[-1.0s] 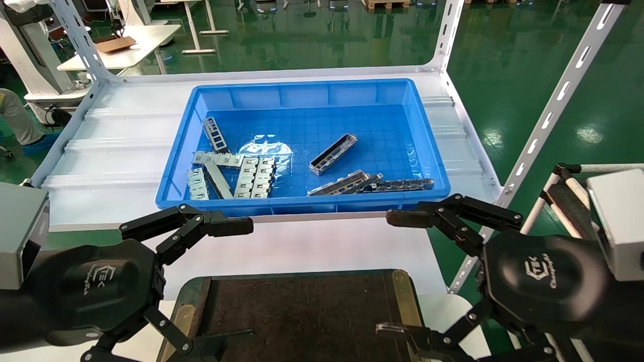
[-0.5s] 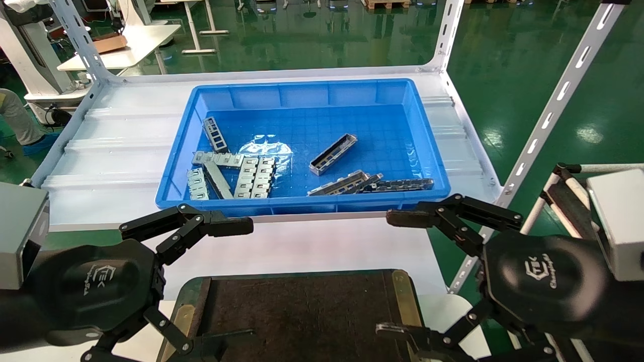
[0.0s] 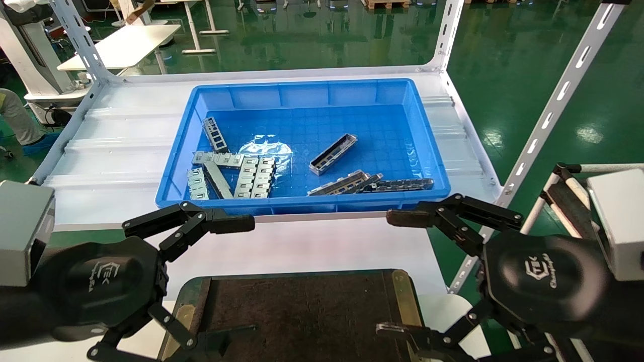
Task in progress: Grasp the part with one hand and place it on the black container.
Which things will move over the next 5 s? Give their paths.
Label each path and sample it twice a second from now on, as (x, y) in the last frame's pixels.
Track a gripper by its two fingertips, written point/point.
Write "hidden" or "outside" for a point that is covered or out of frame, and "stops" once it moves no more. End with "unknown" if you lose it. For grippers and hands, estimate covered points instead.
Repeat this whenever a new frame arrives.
slotted metal part: (333, 154) (333, 154) (333, 154) (333, 154) (333, 154) (333, 154) (333, 154) (333, 147) (342, 157) (362, 209) (381, 261)
robot's left gripper: (246, 316)/(243, 231) (283, 244)/(267, 184) (323, 177)/(299, 139) (344, 153)/(316, 127) (338, 165)/(311, 143) (334, 166)/(306, 148) (332, 166)/(310, 153) (329, 158)/(319, 152) (333, 129)/(326, 124) (346, 151)/(340, 143) (355, 270)/(349, 261)
robot's right gripper: (386, 330)/(386, 216) (386, 330)/(386, 216) (386, 330)/(386, 216) (386, 330)/(386, 216) (386, 330)/(386, 216) (384, 328)/(385, 217) (374, 310)/(376, 228) (365, 283)/(367, 249) (364, 269)/(364, 261) stops

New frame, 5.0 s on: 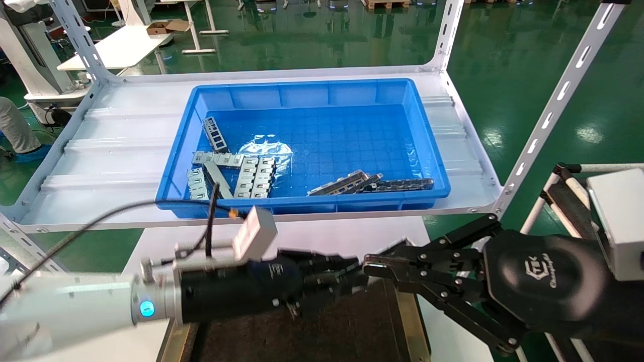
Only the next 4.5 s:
slotted metal part: (381, 261) (364, 285) (349, 305) (345, 305) (340, 305) stops
robot's left gripper: (355, 270)/(349, 261) (352, 325)/(345, 319) (347, 315)/(339, 313) (343, 309)/(335, 309) (341, 313)/(332, 313) (339, 318)/(331, 319) (342, 317)/(329, 318) (350, 317)/(325, 312) (357, 339)/(326, 318) (349, 359)/(322, 318)
robot's right gripper: (364, 268)/(364, 262) (364, 268)/(364, 262) (364, 268)/(364, 262) (364, 268)/(364, 262) (364, 268)/(364, 262) (364, 268)/(364, 262) (364, 275)/(365, 256) (369, 298)/(371, 237) (380, 321)/(381, 221) (386, 330)/(386, 216)

